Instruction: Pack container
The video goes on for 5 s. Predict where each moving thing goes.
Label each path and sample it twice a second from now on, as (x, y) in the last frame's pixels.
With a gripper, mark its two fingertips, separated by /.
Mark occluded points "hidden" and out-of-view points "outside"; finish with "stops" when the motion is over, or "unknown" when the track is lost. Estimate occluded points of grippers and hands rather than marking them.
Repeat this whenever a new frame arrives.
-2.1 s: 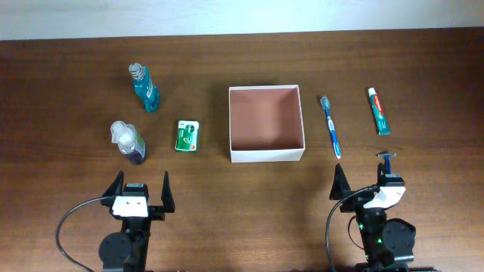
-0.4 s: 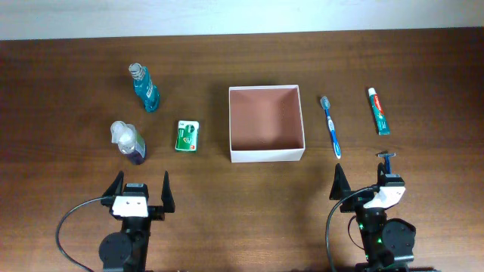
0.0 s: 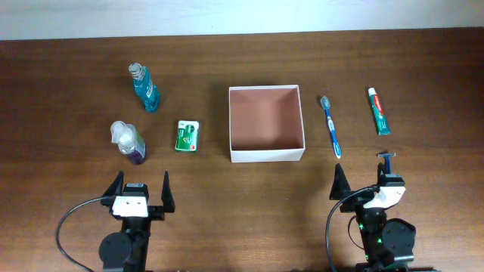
robot's left gripper: (123, 173)/(164, 173) (128, 168)/(170, 171) (106, 151)/(155, 155) (94, 96)/(144, 103) (88, 52)/(135, 59) (112, 57)/(152, 58) (120, 69)/(156, 70) (123, 75)/(158, 74) (122, 76)/(157, 76) (125, 81)/(159, 81) (131, 81)/(153, 81)

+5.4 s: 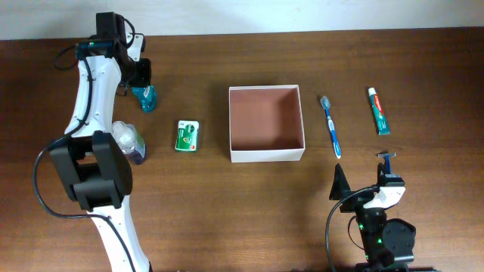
teal mouthwash bottle: (143, 91) (145, 82) (182, 48) (236, 84) (237, 91) (239, 99) (238, 100) (237, 101) (237, 105) stops
robot's left gripper: (137, 80)/(147, 80) (132, 68)/(145, 68) (180, 37)/(195, 37) (227, 66)/(242, 67) (229, 83)/(243, 83) (232, 87)/(246, 86) (230, 85)/(244, 85) (230, 86)/(243, 85) (229, 90)/(244, 90) (227, 90)/(247, 90) (218, 61)/(248, 61)

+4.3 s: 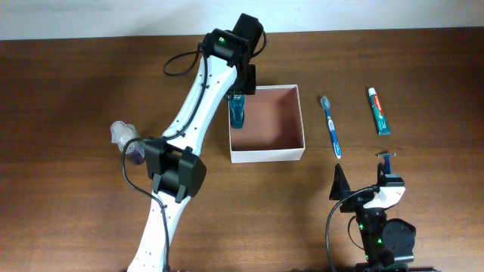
robot's left gripper: (227, 90)/(246, 89) (227, 74)/(251, 74) (167, 56)/(207, 52) (113, 65)/(158, 56) (97, 123)/(139, 111) (96, 134)/(136, 125) (102, 135)/(140, 129) (108, 142)/(145, 136) (115, 141)/(138, 137) (119, 141)/(135, 138) (119, 143)/(135, 140)

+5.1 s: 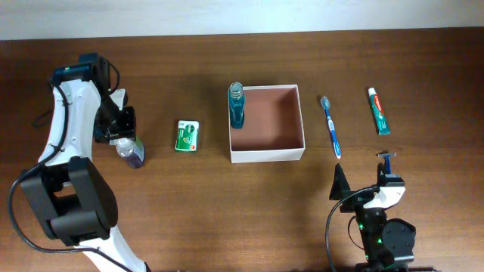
clear pump bottle with purple soap: (128, 147) (127, 110) (166, 65) (250, 51) (272, 74) (266, 88) (261, 97) (258, 103) (257, 102) (260, 106) (261, 105)
white open box with pink interior: (266, 123) (266, 123) (266, 123) (266, 123) (266, 123) (267, 123) (271, 115) stops
robot's left gripper: (118, 143)/(135, 140) (116, 117)/(133, 113) (143, 51)/(163, 51) (232, 42)/(253, 47) (259, 64)/(278, 67) (256, 78)/(274, 79) (252, 91)/(269, 92) (249, 93)/(265, 94) (246, 91)/(265, 92) (247, 87)/(268, 89) (262, 52)/(274, 53)

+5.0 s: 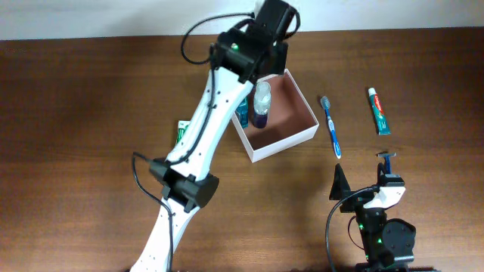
robot's left gripper: (260, 54)/(274, 55) (315, 86)/(315, 86) (295, 109)/(295, 109) (274, 99)/(274, 99) (273, 99)/(273, 99) (275, 107)/(275, 107) (270, 106)/(270, 106) (270, 103)/(274, 105) (289, 103)/(294, 105) (302, 117)/(306, 120) (303, 121)/(303, 121)

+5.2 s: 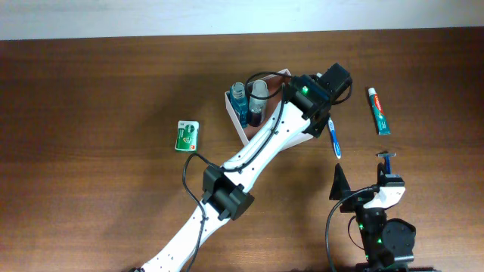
robot's left gripper: (304, 124)/(304, 124) (305, 130)/(305, 130) (302, 136)/(302, 136) (305, 138)/(305, 138) (306, 139)/(306, 139) (306, 139)/(306, 139) (304, 138)/(305, 138) (290, 115)/(295, 118) (243, 60)/(271, 70) (163, 61)/(204, 65) (162, 108)/(196, 109)

